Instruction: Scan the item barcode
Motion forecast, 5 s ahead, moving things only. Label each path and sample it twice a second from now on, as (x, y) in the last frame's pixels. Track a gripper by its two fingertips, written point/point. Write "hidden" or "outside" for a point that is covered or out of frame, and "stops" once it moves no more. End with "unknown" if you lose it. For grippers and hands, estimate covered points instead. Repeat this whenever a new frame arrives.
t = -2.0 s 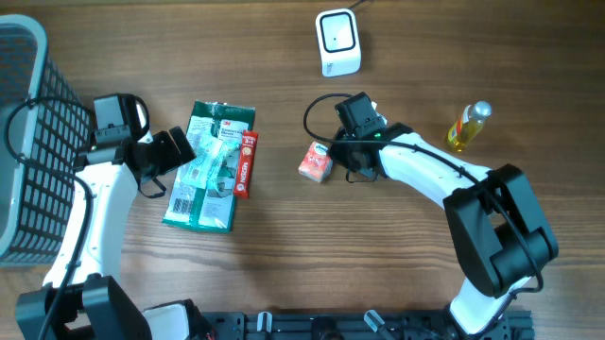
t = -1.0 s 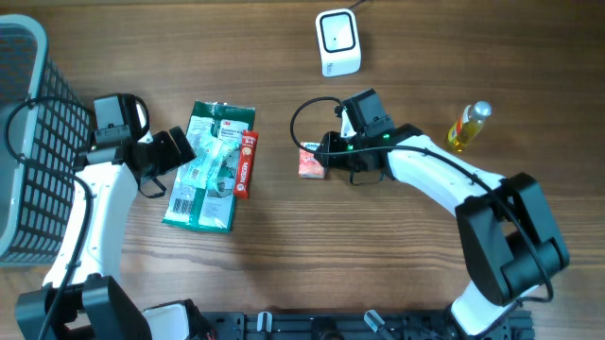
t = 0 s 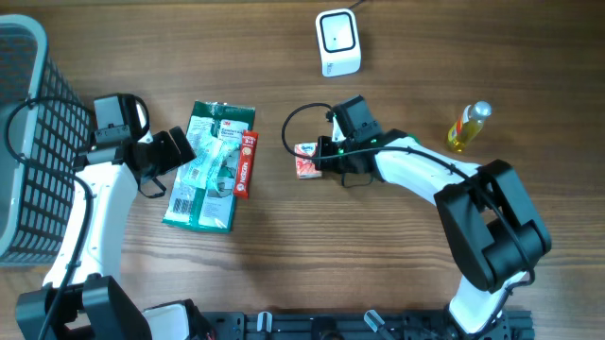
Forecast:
small red tissue pack: (308, 161) (322, 140) (355, 143) (358, 137) (377, 93) (400, 27) hidden hidden hidden hidden (369, 154)
robot's right gripper: (316, 161)/(316, 161) (331, 132)/(331, 133) (373, 138)/(373, 137) (369, 127)/(369, 126) (392, 101)/(393, 101) (381, 17)/(382, 17) (353, 31)/(354, 31) (350, 14)/(351, 14) (348, 29)/(349, 28) (371, 86)/(372, 86) (382, 158)/(383, 158)

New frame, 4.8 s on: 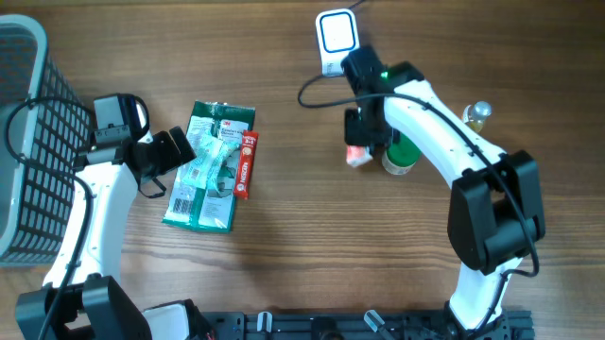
small red tissue pack: (359, 150) (385, 161) (410, 171) hidden (411, 170) (411, 170) (411, 170) (411, 170) hidden hidden hidden
green-lidded jar: (401, 154) (421, 160) (441, 166) stops
red Nescafe stick sachet: (246, 164) (246, 164) (246, 164) (246, 164) (246, 164) (248, 164) (267, 162) (299, 160) hidden (309, 161) (309, 161)
robot's right gripper: (364, 143)/(365, 143) (412, 163)/(415, 163) (389, 152)/(418, 154) (269, 144)/(294, 144) (222, 171)/(242, 165) (231, 179)/(251, 173) (251, 179)/(266, 175) (310, 181)/(328, 177) (319, 183)/(323, 181) (306, 183)/(327, 177) (303, 184)/(329, 176)

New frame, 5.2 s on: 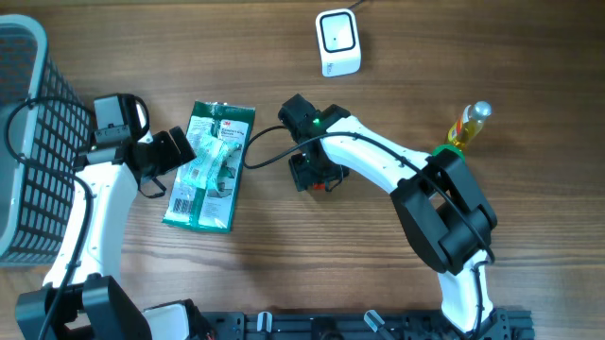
red Nescafe stick sachet: (309, 161) (309, 161) (309, 160) (308, 160) (308, 160) (264, 162) (274, 152) (322, 134) (352, 130) (356, 40) (352, 24)
robot's right gripper: (303, 184)/(329, 176) (303, 184)/(329, 176) (310, 181)/(323, 178) (301, 170)/(322, 162) (308, 171)/(318, 167) (289, 166)/(289, 166) (257, 156)/(257, 156) (327, 155)/(327, 154) (342, 144)/(342, 143) (358, 39)/(359, 39) (341, 31)/(341, 31)

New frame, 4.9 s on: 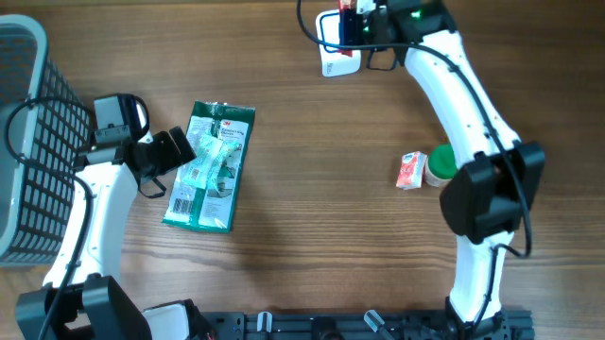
red Nescafe stick sachet: (347, 17) (373, 52) (398, 87) (404, 129) (399, 156) stops
light teal wipes packet: (209, 162) (209, 162) (209, 162) (209, 162) (209, 162) (209, 162) (209, 162) (209, 162) (208, 161) (210, 161) (235, 155)
robot's right gripper: (342, 30)/(343, 30) (336, 60)/(337, 60) (383, 99)/(384, 99) (402, 152)/(404, 152) (389, 167)/(406, 169) (256, 130)/(288, 130) (213, 176)/(237, 177) (210, 157)/(228, 161) (212, 160)/(224, 164) (217, 162)/(218, 162) (230, 154)/(231, 155)

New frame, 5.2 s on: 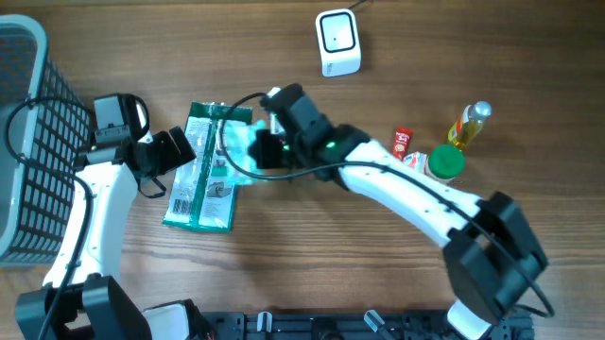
light teal wipes packet: (245, 152) (307, 183) (320, 183) (319, 182) (317, 181) (316, 182) (314, 184) stops
robot's right gripper: (253, 152)/(254, 152) (311, 177)/(312, 177) (300, 177)/(335, 168) (295, 161)/(316, 157) (313, 188)/(333, 186) (298, 182)/(330, 179) (301, 201)/(309, 199) (296, 205)/(304, 204) (295, 168)/(310, 166) (306, 198)/(310, 197) (296, 193)/(302, 193)

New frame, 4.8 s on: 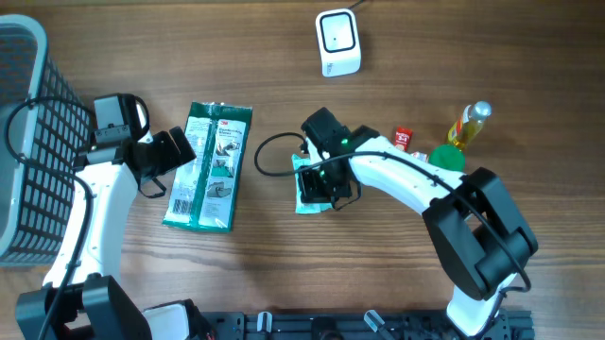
light teal wipes packet: (312, 184) (309, 184) (311, 182) (314, 180) (314, 180) (311, 180) (309, 161) (316, 182) (317, 186) (312, 186) (302, 183)
robot's right gripper: (303, 200)/(308, 200) (288, 195)/(293, 195) (285, 193)/(291, 193) (315, 168)/(339, 167) (316, 174)/(334, 173) (315, 177)/(316, 177) (312, 154)/(313, 154) (313, 176)/(331, 183) (333, 154)/(346, 158) (330, 202)/(331, 203) (303, 189)/(316, 194)

